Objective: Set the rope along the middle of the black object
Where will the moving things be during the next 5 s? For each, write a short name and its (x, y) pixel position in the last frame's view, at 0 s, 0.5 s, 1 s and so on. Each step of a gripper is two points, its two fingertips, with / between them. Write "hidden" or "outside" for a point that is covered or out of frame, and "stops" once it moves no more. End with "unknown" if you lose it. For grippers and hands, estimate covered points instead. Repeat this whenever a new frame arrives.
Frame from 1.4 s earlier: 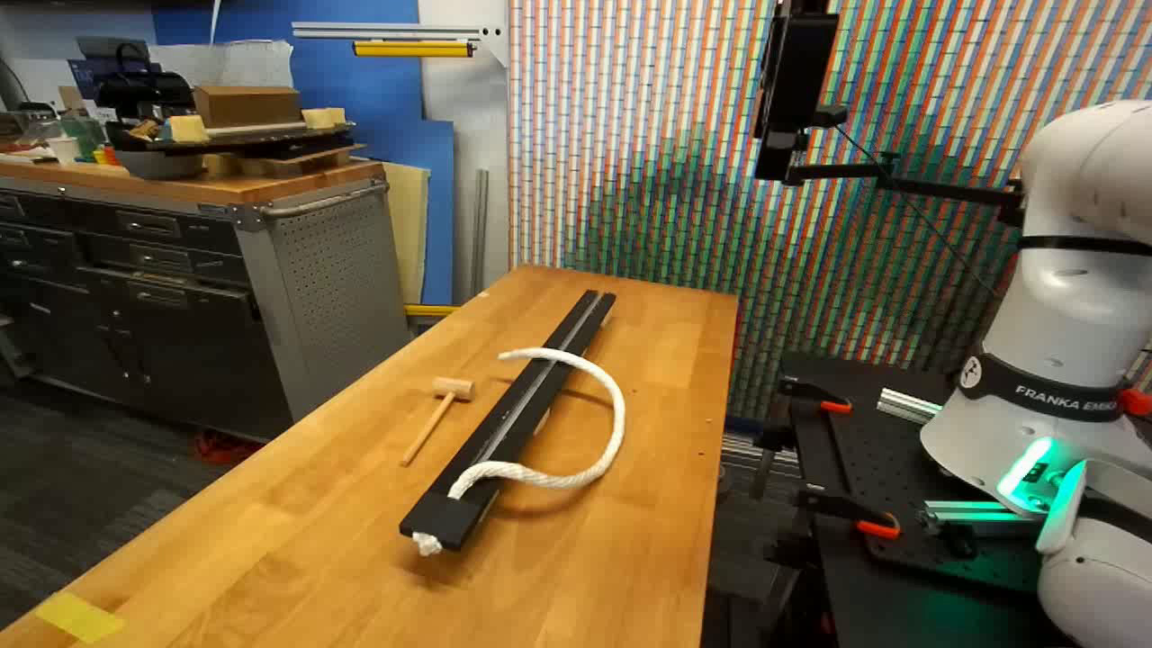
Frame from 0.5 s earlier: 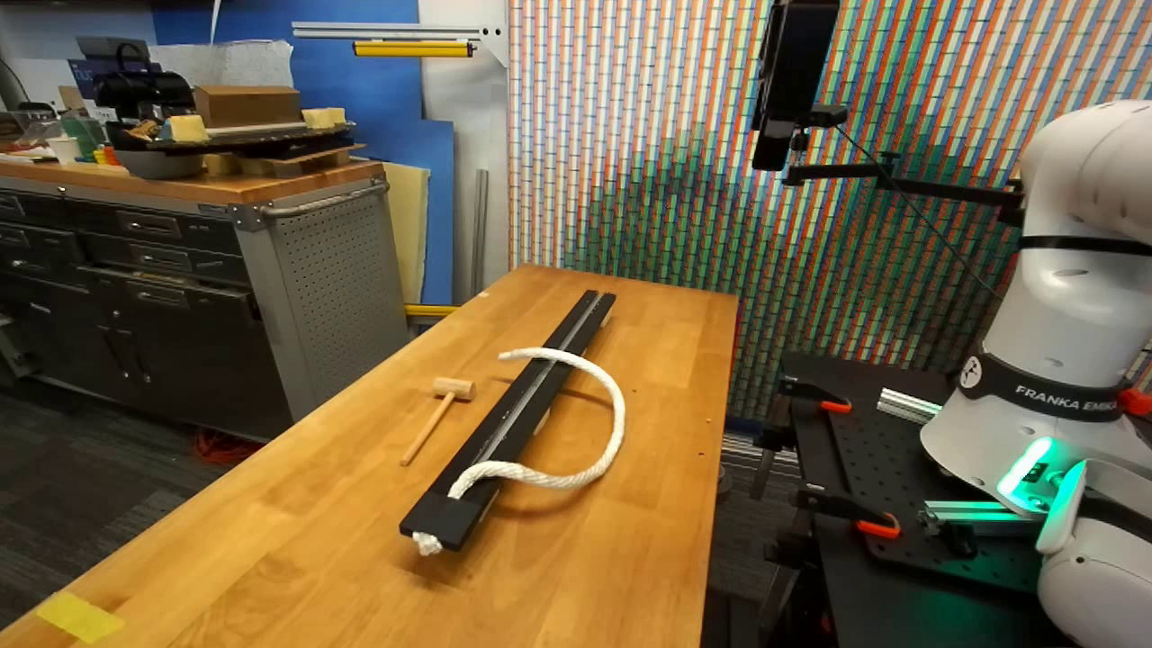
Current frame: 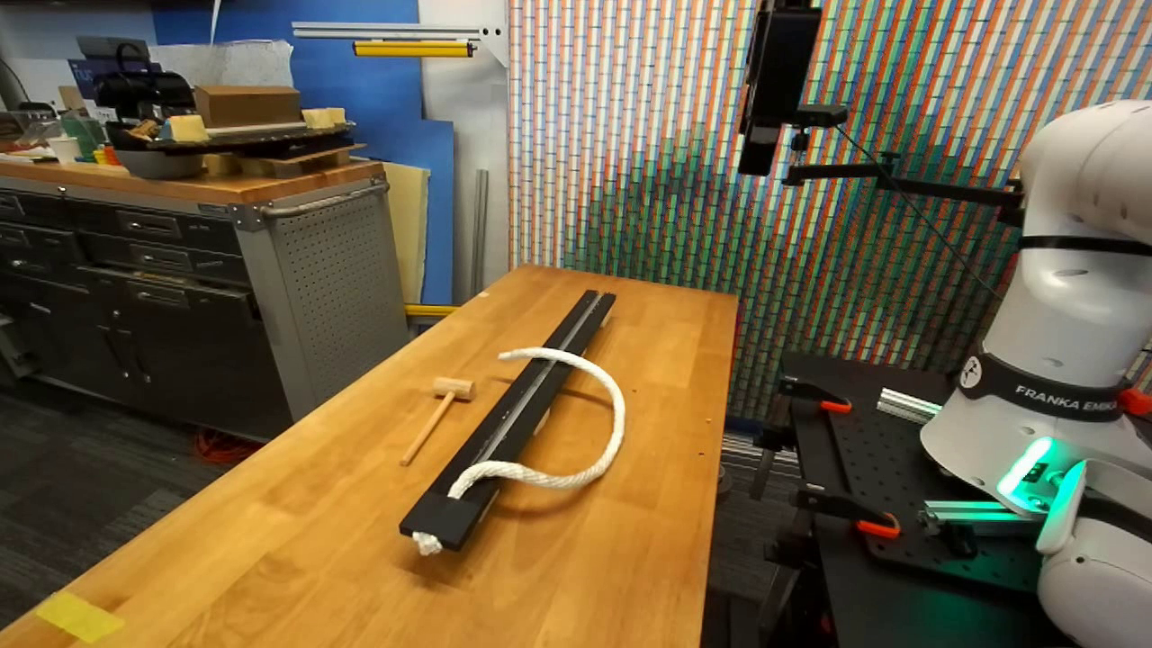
gripper: (747, 132)/(749, 170) (684, 104)/(668, 135) (596, 105)/(561, 130) (553, 129)/(512, 154) (534, 120)/(490, 144) (528, 129)/(484, 153) (509, 169)/(471, 197) (500, 211)/(470, 242) (506, 244)/(478, 276) (511, 279)/(484, 311) (514, 285)/(488, 316)

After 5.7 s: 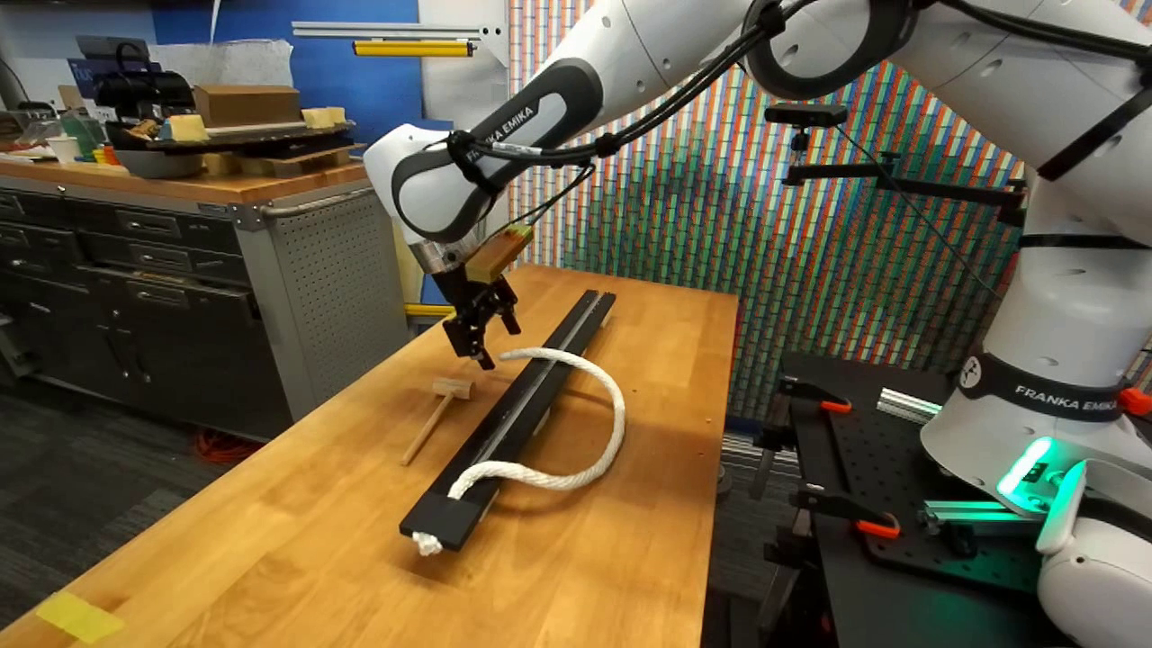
white rope: (558, 432) (558, 432) (558, 432) (558, 432) (558, 432) (558, 432) (558, 431) (556, 425) (548, 415) (539, 406) (535, 405)
gripper: (516, 333)/(492, 366) (519, 341)/(495, 372) (510, 339)/(494, 356) (516, 338)/(495, 361) (526, 339)/(504, 364) (527, 349)/(520, 357) (526, 347)/(523, 350) (536, 305)/(532, 307) (569, 276)/(564, 277) (608, 254)/(603, 255) (614, 243)/(610, 242)

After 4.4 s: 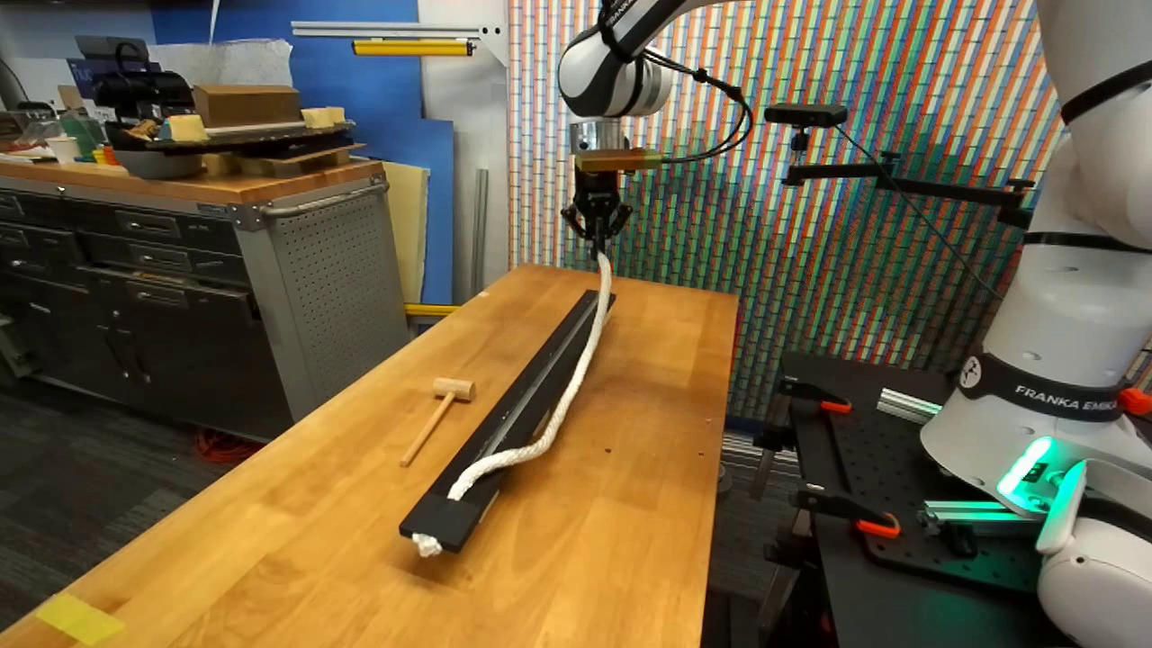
gripper: (601, 260)/(597, 260) (617, 243)/(612, 243) (602, 249)/(597, 249) (601, 260)/(596, 260) (609, 269)/(604, 269) (608, 277)/(604, 277) (605, 282)/(600, 282) (603, 285)/(599, 285) (606, 290)/(602, 290) stops

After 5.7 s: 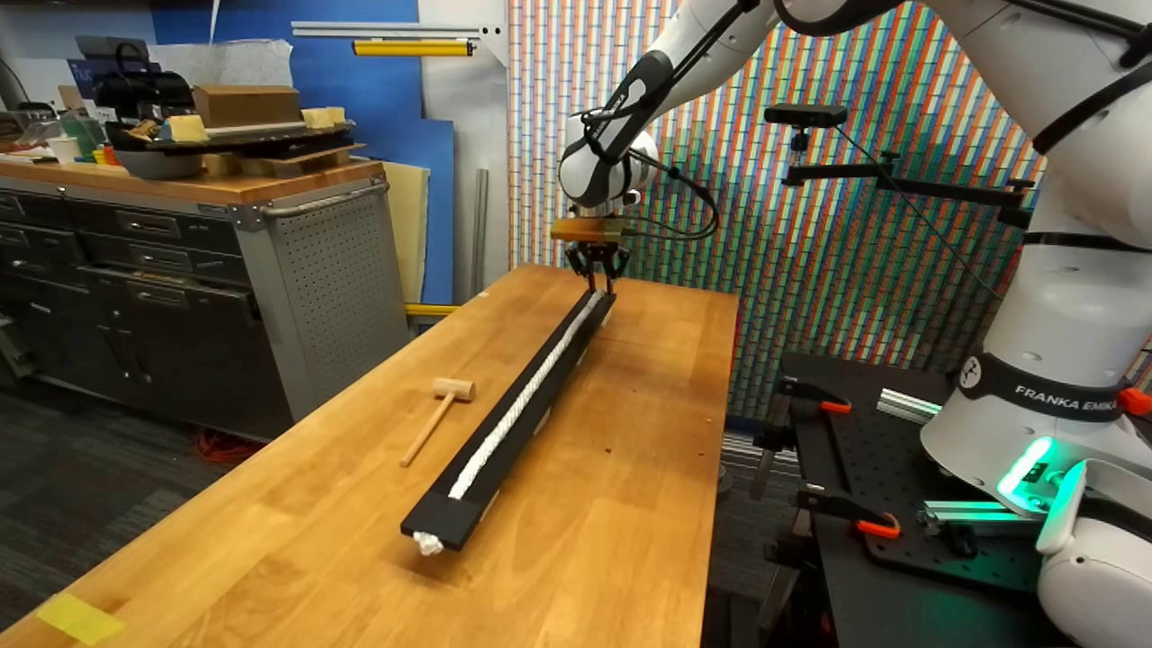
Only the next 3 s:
gripper: (610, 292)/(594, 291) (619, 281)/(583, 279) (603, 257)/(563, 253) (590, 222)/(545, 225) (586, 211)/(540, 220) (613, 201)/(572, 215) (619, 202)/(579, 216)

